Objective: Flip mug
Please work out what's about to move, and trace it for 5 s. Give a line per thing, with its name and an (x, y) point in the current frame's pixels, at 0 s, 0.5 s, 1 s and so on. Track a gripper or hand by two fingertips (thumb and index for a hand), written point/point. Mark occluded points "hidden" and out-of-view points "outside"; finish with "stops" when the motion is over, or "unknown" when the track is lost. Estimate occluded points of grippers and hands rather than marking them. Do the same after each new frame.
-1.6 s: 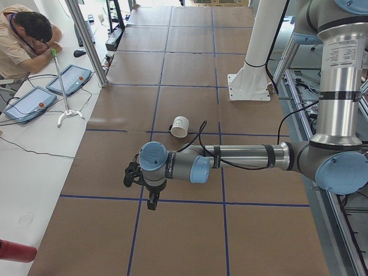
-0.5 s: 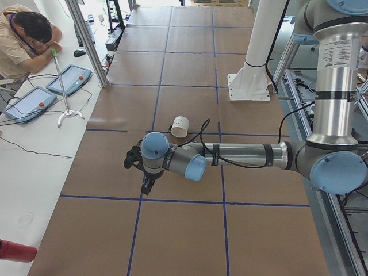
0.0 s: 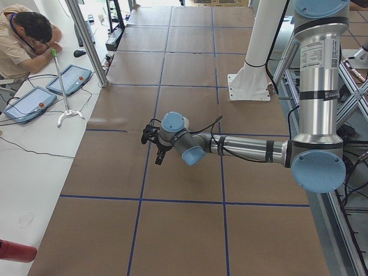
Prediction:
white mug with black handle: (179, 126) (179, 126) (179, 126) (179, 126) (179, 126) (178, 121) (176, 114) hidden hidden (172, 91) (174, 84)
robot's left gripper: (158, 162)/(163, 147) (169, 146)/(172, 130) (174, 136)/(176, 120) (174, 133)/(177, 118) (180, 128)/(183, 114) (182, 120)/(183, 110) (177, 107)/(177, 107) (171, 99)/(171, 99) (171, 93)/(171, 92) (172, 85)/(172, 84) (174, 75)/(174, 74)

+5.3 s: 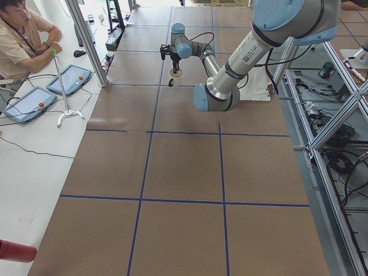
human hand on the left: (39, 46)/(36, 49) (33, 36)/(29, 39) (27, 26)/(22, 29) (22, 20)/(17, 22) (20, 23)/(13, 24) (19, 24)/(13, 25) (20, 23)/(15, 25) (21, 22)/(16, 23) (23, 22)/(18, 23) (28, 32)/(24, 33) (33, 41)/(29, 44)
robot's left gripper: (176, 75)/(176, 75) (178, 78)/(178, 77) (173, 72)/(172, 64) (160, 87)/(164, 76) (143, 144)/(152, 131) (144, 191)/(153, 173) (153, 199)/(160, 179) stops

